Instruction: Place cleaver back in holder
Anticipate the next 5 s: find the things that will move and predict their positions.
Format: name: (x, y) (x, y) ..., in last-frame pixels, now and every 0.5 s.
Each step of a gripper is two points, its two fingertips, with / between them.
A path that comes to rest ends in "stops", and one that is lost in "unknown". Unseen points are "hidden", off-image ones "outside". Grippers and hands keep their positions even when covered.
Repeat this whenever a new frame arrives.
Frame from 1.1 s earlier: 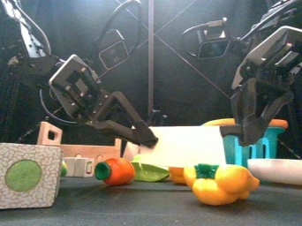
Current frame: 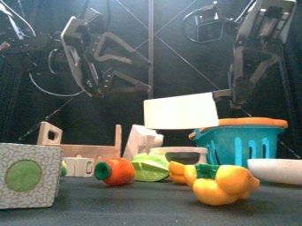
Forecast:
toy cleaver with black handle: (186, 110) (173, 91) (166, 83) (158, 94) (156, 103) (155, 107) (155, 109) stops
left gripper: (150, 64)/(150, 89) (128, 55)/(126, 74) (108, 56)/(107, 73) (104, 62)/(104, 77) (103, 64)/(103, 79) (102, 65)/(103, 80) (102, 66)/(103, 80) stops
right gripper: (237, 108)/(234, 105) (211, 81)/(208, 78) (193, 67)/(189, 64) (179, 77)/(175, 75) (175, 85)/(171, 83) (174, 89)/(170, 86) (173, 91)/(169, 89) stops

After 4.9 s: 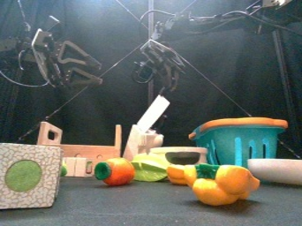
toy cleaver with black handle: (155, 110) (156, 113) (155, 115) (152, 118) (151, 120) (147, 126) (143, 132) stops
right gripper: (172, 91)/(168, 89) (173, 93)/(169, 91) (170, 96)/(166, 94) (165, 99)/(160, 97) (162, 99)/(157, 97) (164, 100)/(155, 97) (167, 102)/(153, 98) (183, 95)/(171, 89) (201, 87)/(193, 79) (215, 84)/(208, 74) (218, 93)/(214, 79)

